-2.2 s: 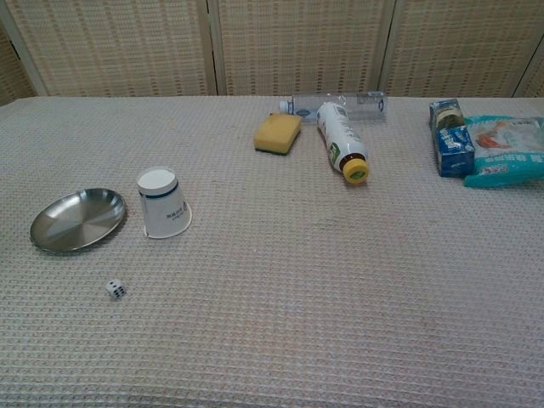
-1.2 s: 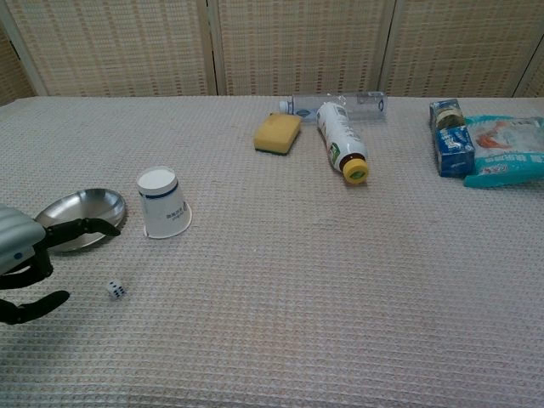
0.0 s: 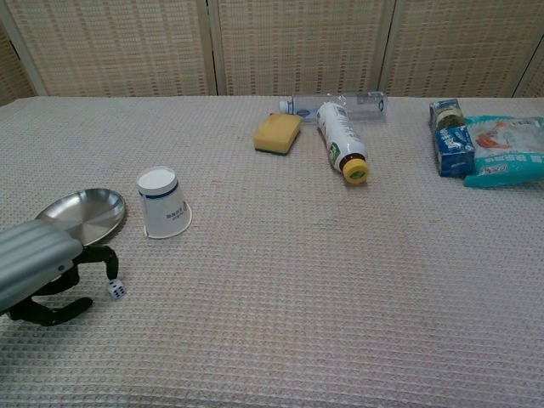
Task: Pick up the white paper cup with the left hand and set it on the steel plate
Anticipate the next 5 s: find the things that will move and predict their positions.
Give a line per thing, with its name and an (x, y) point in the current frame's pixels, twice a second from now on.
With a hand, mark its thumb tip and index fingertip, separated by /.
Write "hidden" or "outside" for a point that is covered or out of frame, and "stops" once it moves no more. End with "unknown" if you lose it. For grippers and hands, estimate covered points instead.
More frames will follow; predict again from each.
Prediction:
small white die: (116, 289) (115, 290) (107, 283) (70, 225) (86, 215) (93, 217) stops
white paper cup: (163, 203) (163, 203) (163, 203) (163, 203) (163, 203) (163, 203) (163, 203) (163, 203) (163, 204) (155, 195) (144, 184)
left robot hand: (93, 301)/(112, 279) (104, 299)/(119, 281) (101, 290)/(111, 274) (65, 232)/(73, 217) (65, 217)/(86, 190) (68, 195)/(95, 131) (109, 200)/(142, 134) (129, 208)/(163, 149) (147, 210)/(176, 170) (143, 202)/(169, 166) (133, 191)/(158, 155)

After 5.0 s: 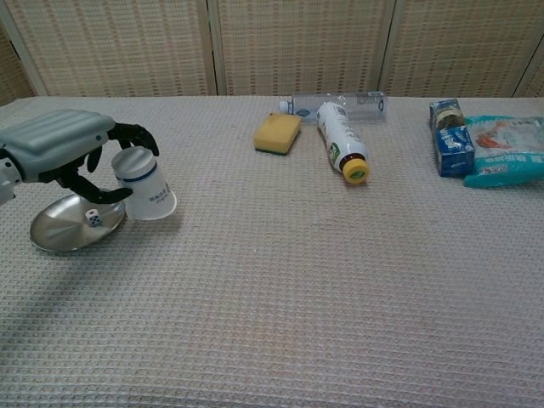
small white die: (94, 218) (94, 218) hidden hidden hidden hidden hidden hidden hidden (76, 218) (76, 218)
white paper cup: (144, 184) (72, 190) (66, 192) (63, 192) (76, 199) (65, 196) (73, 194) (75, 195) (74, 194) (61, 196) (42, 229)
left robot hand: (133, 191)/(158, 155) (61, 196)/(85, 161) (56, 197)/(79, 164) (53, 196)/(75, 164) (66, 202)/(88, 171) (55, 200)/(76, 168) (63, 198)/(85, 166) (65, 199)/(87, 167) (63, 198)/(86, 165) (48, 202)/(74, 166) (22, 241)/(59, 194)

